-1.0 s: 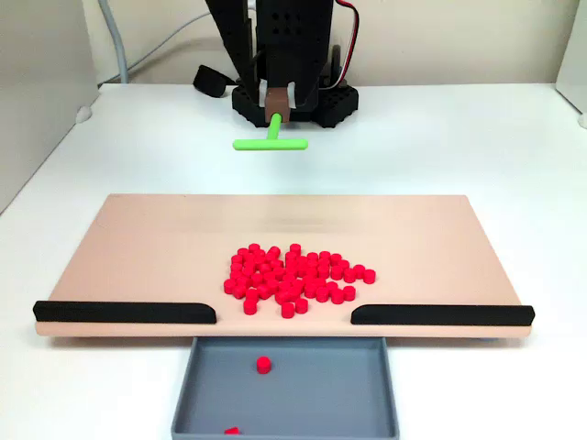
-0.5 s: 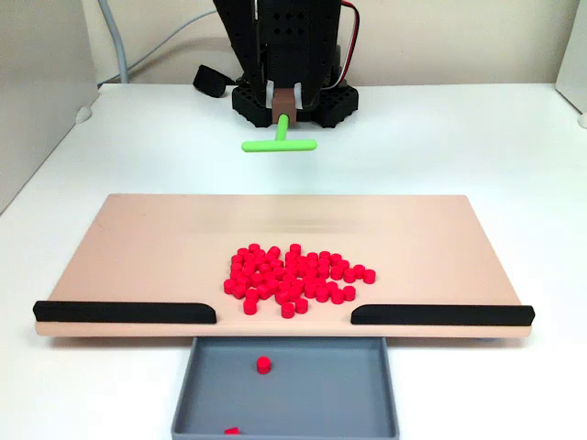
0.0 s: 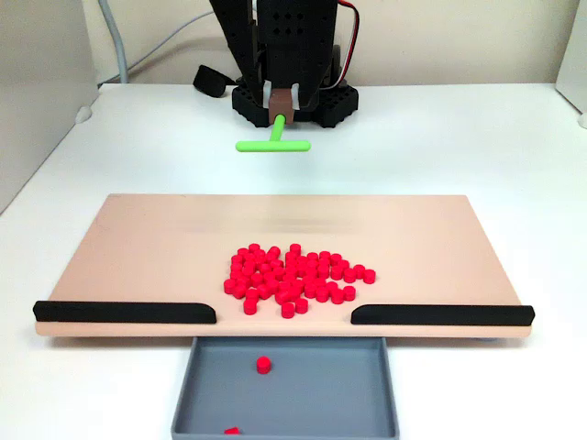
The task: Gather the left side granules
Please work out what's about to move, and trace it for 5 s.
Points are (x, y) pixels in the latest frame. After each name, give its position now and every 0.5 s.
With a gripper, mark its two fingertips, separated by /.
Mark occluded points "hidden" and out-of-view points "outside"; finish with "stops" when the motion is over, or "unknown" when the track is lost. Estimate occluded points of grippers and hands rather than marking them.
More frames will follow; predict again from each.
green T-shaped pusher with brown handle: (277, 123) (277, 123) (293, 124) (324, 133) (370, 164) (416, 194) (437, 224) (442, 254) (438, 267) (428, 269) (410, 273)
gripper: (268, 106)/(285, 106) (268, 105)/(283, 106) (283, 105)/(299, 106) (329, 116)/(344, 118) (414, 144)/(427, 149) (460, 169)/(469, 177) (484, 218)/(490, 227) (490, 242)/(497, 251) (472, 256)/(477, 266) (457, 264)/(461, 274) (432, 269)/(435, 280)

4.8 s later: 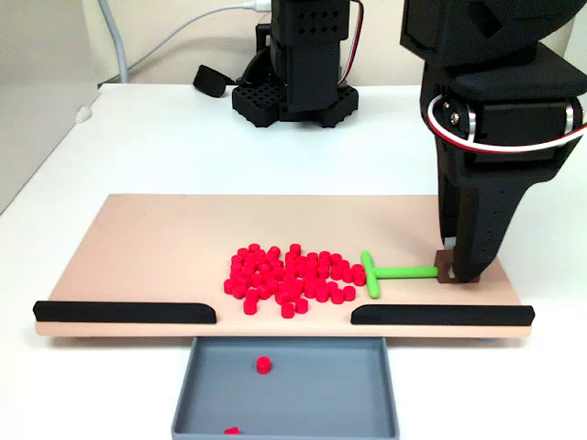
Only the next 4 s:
green T-shaped pusher with brown handle: (419, 271) (395, 275) (379, 277) (446, 231) (370, 208) (295, 185) (253, 167) (263, 157) (271, 149)
gripper: (442, 267)/(445, 277) (418, 270)/(421, 281) (400, 273)/(402, 284) (477, 225)/(482, 234) (399, 171)/(412, 177) (247, 161)/(263, 163) (248, 144)/(265, 144) (247, 141)/(265, 141) (261, 132)/(279, 132)

